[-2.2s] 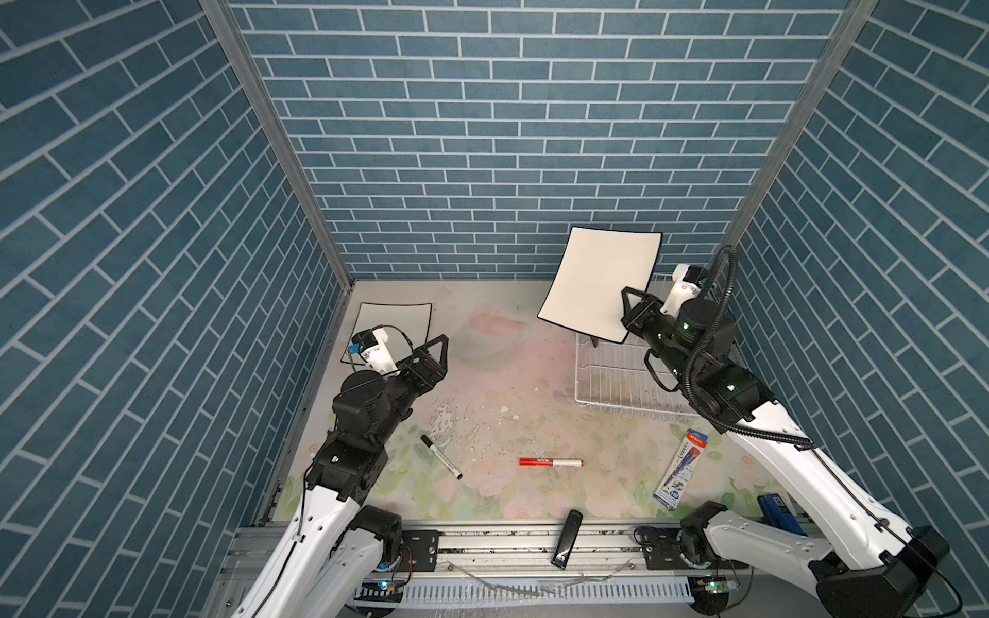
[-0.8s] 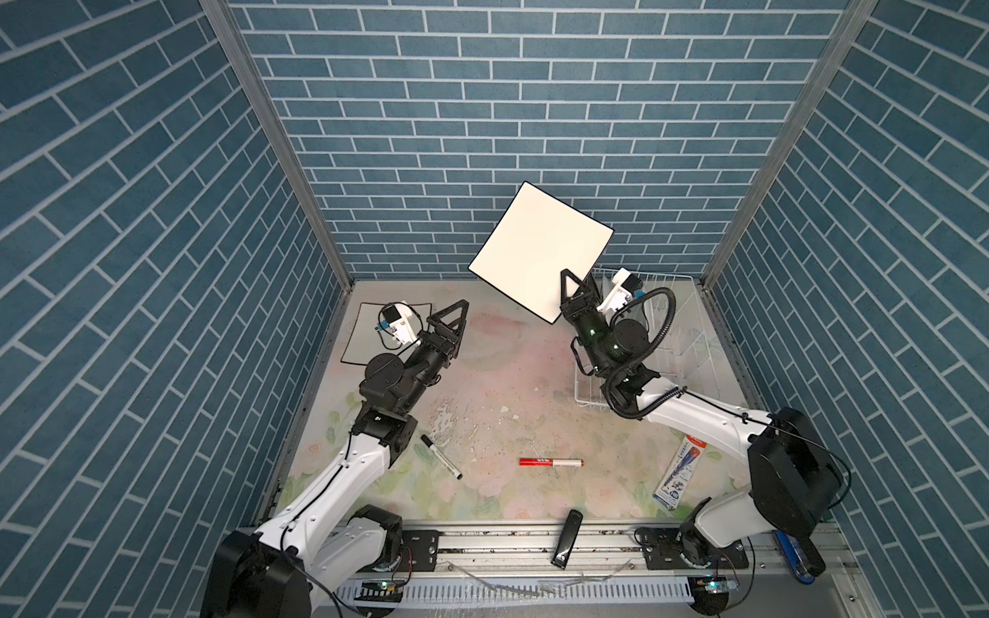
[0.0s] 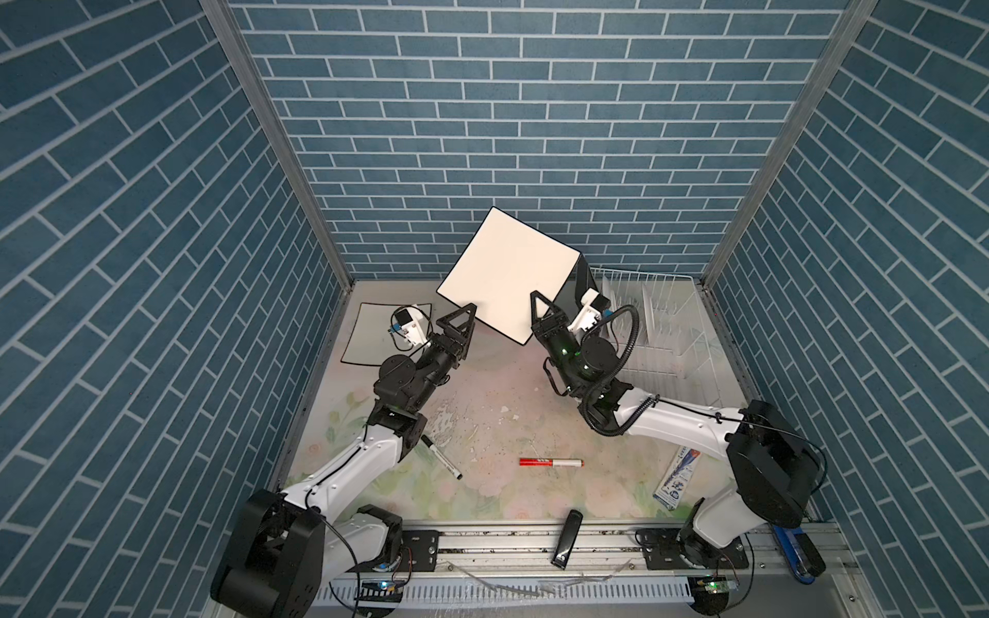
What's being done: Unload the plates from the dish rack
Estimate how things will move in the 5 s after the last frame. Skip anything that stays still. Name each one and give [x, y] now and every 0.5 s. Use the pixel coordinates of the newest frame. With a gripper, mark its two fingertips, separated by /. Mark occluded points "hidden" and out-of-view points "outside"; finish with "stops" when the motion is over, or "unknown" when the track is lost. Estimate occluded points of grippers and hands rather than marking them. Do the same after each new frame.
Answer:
white square plate with black rim: [508, 275] [510, 278] [501, 285] [497, 287] [493, 288] [490, 288] [488, 290] [475, 294] [443, 294] [410, 294] [391, 306]
robot's left gripper: [472, 321]/[474, 306] [473, 322]/[474, 307] [478, 317]/[477, 306] [476, 316]/[475, 309] [475, 316]/[475, 309] [475, 315]/[475, 312] [473, 316]/[473, 314] [474, 320]/[474, 318] [461, 312]/[461, 309] [406, 314]/[406, 310] [385, 329]/[385, 325]
robot's right gripper: [535, 291]/[537, 294] [535, 295]/[536, 298] [525, 304]/[526, 306] [522, 305]/[523, 308] [519, 307]/[520, 309] [516, 305]/[517, 308] [514, 306]/[515, 308] [514, 298]/[519, 313] [539, 282]/[542, 304] [541, 276]/[556, 301] [504, 294]/[532, 310]

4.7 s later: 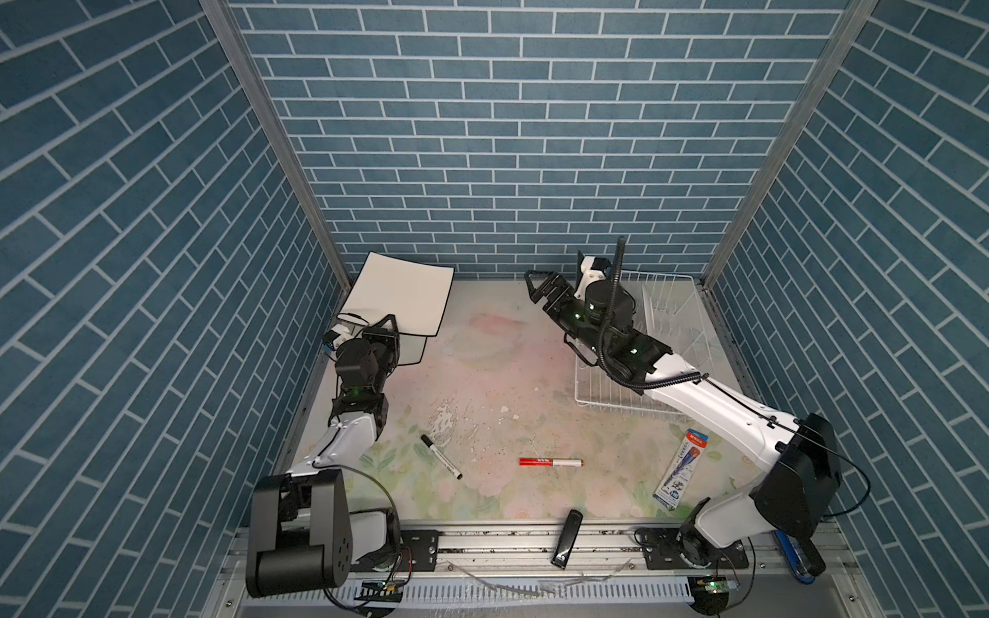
white square plate with black rim: [397, 294] [386, 308] [379, 315] [380, 319] [381, 321] [382, 323] [382, 323] [384, 326] stops
robot's left gripper: [393, 319]/[393, 315] [376, 329]/[376, 325] [375, 339]/[374, 336] [373, 339]/[372, 335] [375, 343]/[374, 339] [375, 343]/[375, 339] [375, 344]/[375, 340] [376, 346]/[376, 342] [376, 347]/[375, 341] [377, 353]/[376, 337] [379, 358]/[379, 332]
robot's right gripper: [526, 274]/[548, 296] [497, 306]/[525, 319] [484, 315]/[512, 328] [477, 316]/[506, 328] stops

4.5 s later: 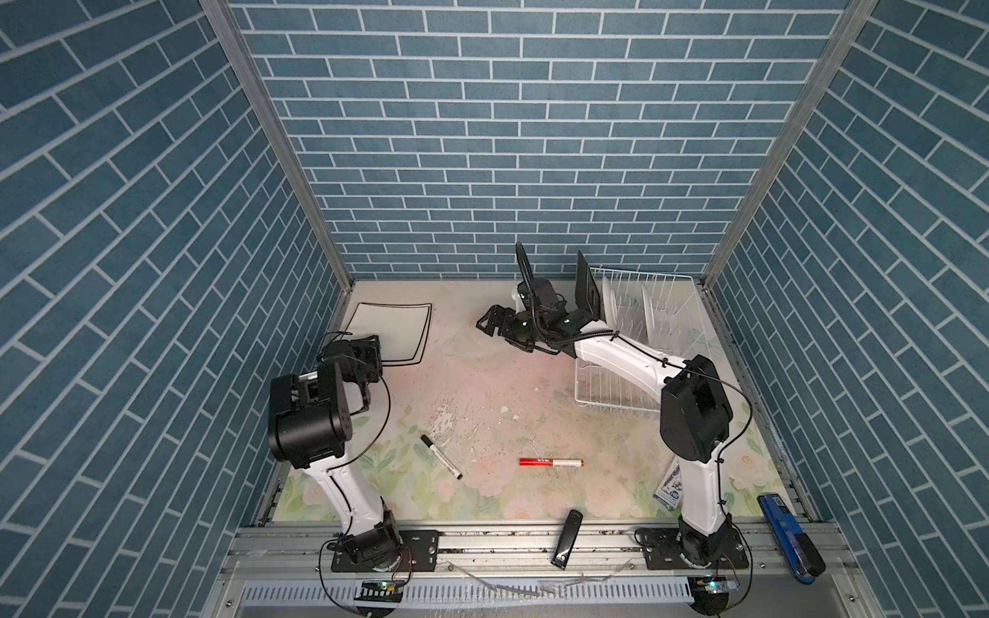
robot's right gripper: [478, 324]/[505, 337] [478, 322]/[505, 335] [481, 321]/[507, 335] [488, 321]/[514, 335] [488, 319]/[515, 333] [493, 317]/[519, 331] stops

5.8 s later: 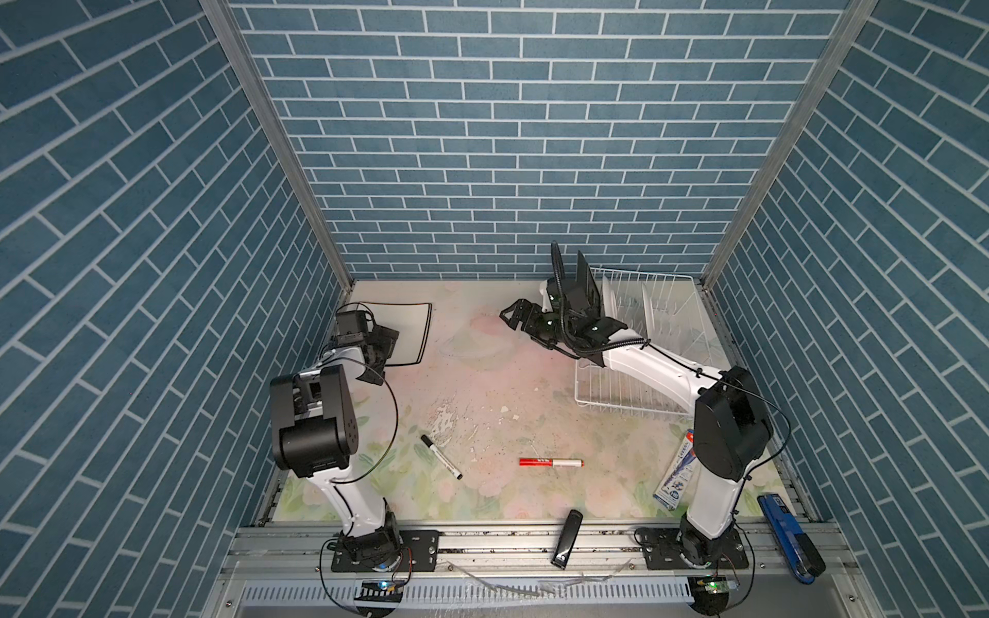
robot's left gripper: [383, 370]/[394, 337] [384, 352]/[408, 324] [423, 341]/[460, 330] [434, 347]/[469, 337] [444, 351]/[480, 343] [448, 353]/[483, 344] stops
robot's right gripper: [502, 314]/[527, 329] [515, 316]/[543, 328] [536, 308]/[571, 314] [559, 304]/[599, 299] [561, 307]/[591, 297] [571, 298]/[594, 291] [574, 300]/[592, 294] [577, 298]/[592, 293] [579, 297]/[591, 293] [580, 296]/[589, 293] [586, 294]/[592, 292]

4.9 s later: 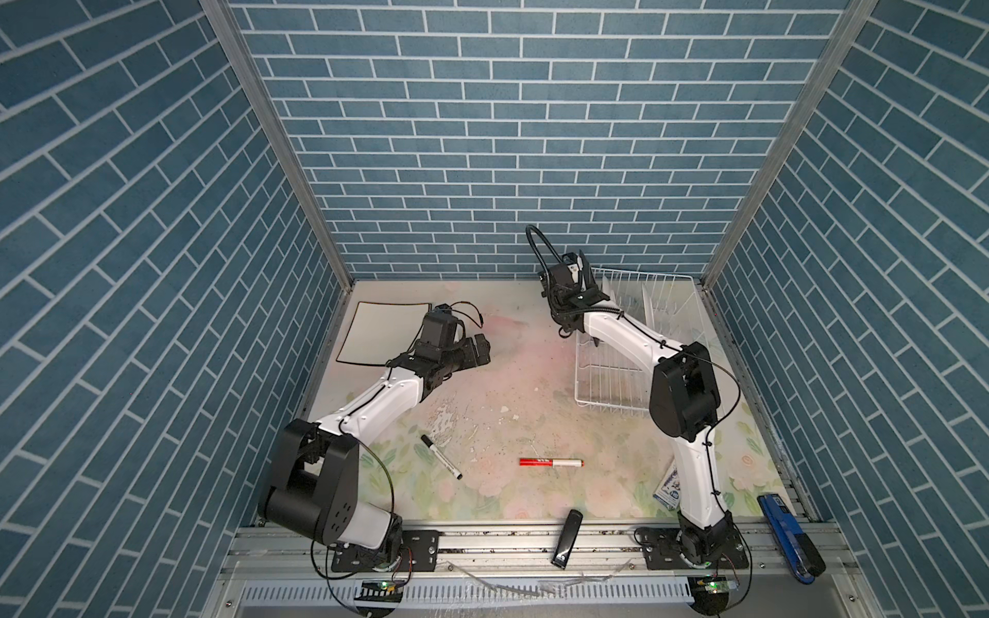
black square plate: [590, 300] [590, 298] [586, 297] [583, 294] [580, 290] [577, 285] [570, 277] [572, 271] [575, 289] [561, 305] [545, 303]
robot's right gripper: [585, 294]/[591, 293] [587, 293]/[593, 292] [584, 291]/[589, 290] [581, 290]/[586, 288] [577, 286]/[582, 284] [575, 280]/[580, 278] [567, 274]/[572, 272] [574, 265]/[580, 263] [588, 278]/[595, 278] [580, 306]/[586, 307] [571, 299]/[575, 302]

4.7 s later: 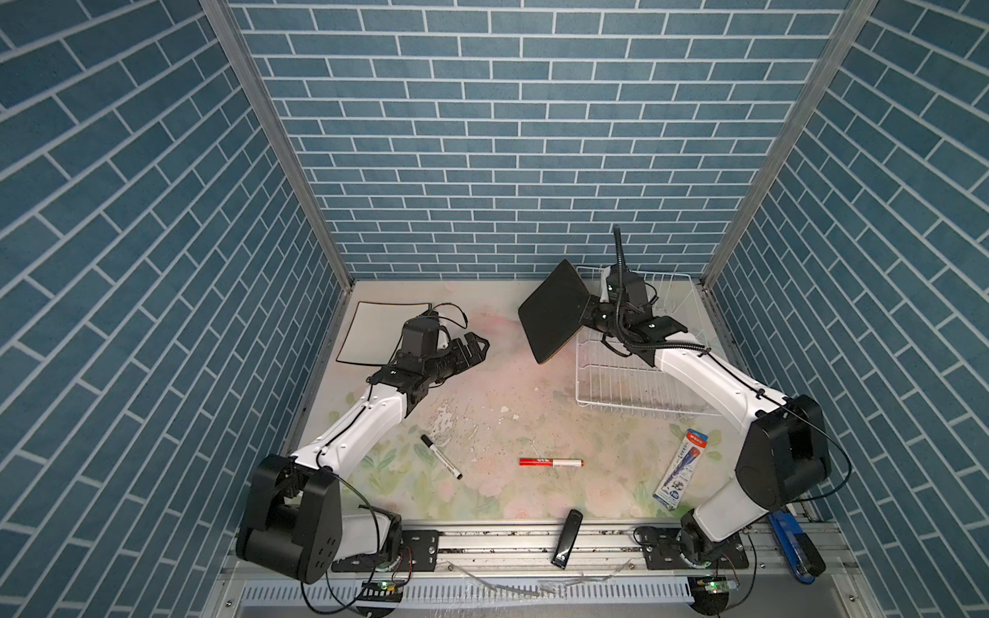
black square plate: [555, 311] [538, 298] [518, 306] [510, 304] [508, 304] [506, 306] [505, 309] [484, 313] [446, 319] [405, 326] [380, 331]
robot's left gripper: [460, 359]/[488, 343] [464, 344]/[486, 326] [473, 334]/[487, 317] [481, 326]/[486, 316] [482, 321]/[485, 314] [482, 318]/[483, 315] [481, 320]/[482, 317] [463, 323]/[463, 320] [429, 326]/[429, 323] [390, 340]/[391, 337] [367, 355]/[367, 351]
robot's right gripper: [577, 305]/[582, 307] [564, 296]/[567, 300] [546, 303]/[548, 307] [540, 302]/[542, 306] [539, 302]/[540, 305] [537, 303]/[538, 307] [534, 296]/[538, 311] [540, 288]/[545, 311] [545, 285]/[550, 308] [542, 283]/[553, 305] [536, 287]/[555, 307]

